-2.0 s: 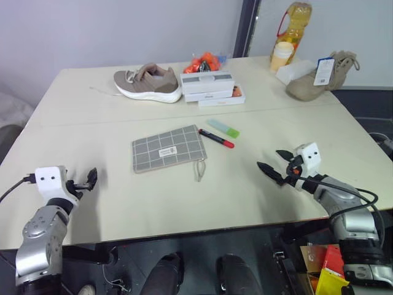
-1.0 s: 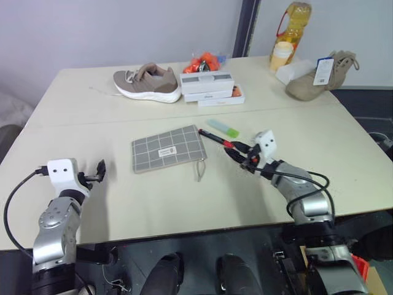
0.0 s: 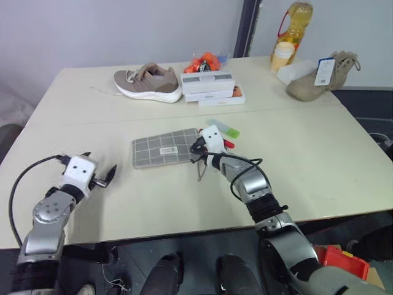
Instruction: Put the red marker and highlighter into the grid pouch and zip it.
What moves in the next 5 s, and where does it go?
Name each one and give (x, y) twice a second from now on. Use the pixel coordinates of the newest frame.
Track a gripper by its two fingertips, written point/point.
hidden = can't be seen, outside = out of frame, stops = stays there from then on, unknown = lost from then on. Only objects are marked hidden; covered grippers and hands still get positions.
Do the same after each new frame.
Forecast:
gray grid pouch: (168, 149) (168, 149) (166, 146) (160, 143) (165, 140) (170, 141) (174, 139) (148, 132) (149, 135) (153, 135) (160, 133)
red and black marker: (216, 138) (216, 138) (216, 138) (212, 138) (212, 138) (212, 138) (212, 138) (215, 138) (214, 140) (197, 135) (196, 138)
left gripper: (91, 152)/(117, 164) (131, 140)/(143, 166) (150, 151)/(148, 159) (141, 156)/(141, 162) (145, 154)/(147, 159) (149, 153)/(152, 157) (153, 152)/(156, 155) (127, 147)/(131, 151) (130, 149)/(134, 152) (136, 149)/(140, 152) (141, 147)/(144, 151)
right gripper: (190, 150)/(193, 144) (189, 151)/(193, 145) (187, 151)/(191, 146) (192, 141)/(209, 127) (195, 146)/(204, 133) (179, 146)/(183, 144) (145, 161)/(149, 158) (196, 148)/(212, 128) (211, 148)/(222, 136) (203, 142)/(208, 135) (202, 146)/(206, 139)

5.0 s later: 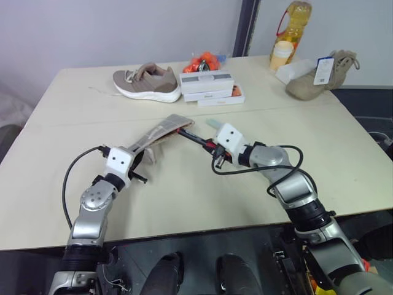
gray grid pouch: (160, 133) (180, 149) (180, 144) (158, 135) (158, 135) (166, 138) (176, 143) (187, 146) (196, 119) (203, 117) (197, 121)
red and black marker: (196, 138) (192, 157) (189, 144) (169, 136) (169, 136) (176, 139) (186, 145) (195, 146) (207, 114) (215, 111) (207, 117)
green highlighter: (222, 128) (223, 128) (223, 128) (223, 128) (220, 126) (211, 136) (200, 148) (199, 147) (201, 119) (207, 117) (200, 122)
left gripper: (141, 147)/(144, 151) (161, 157)/(163, 163) (158, 154)/(161, 159) (139, 148)/(142, 152) (140, 149)/(143, 153) (148, 150)/(151, 155) (160, 153)/(161, 159) (168, 154)/(170, 159) (174, 133)/(177, 135) (180, 132)/(184, 135) (174, 135)/(177, 137)
right gripper: (202, 146)/(206, 139) (194, 160)/(194, 152) (193, 166)/(200, 136) (219, 139)/(236, 125) (222, 135)/(231, 128) (217, 145)/(222, 137) (206, 154)/(209, 145) (195, 165)/(200, 135) (195, 157)/(208, 132) (184, 143)/(191, 136) (208, 124)/(211, 120)

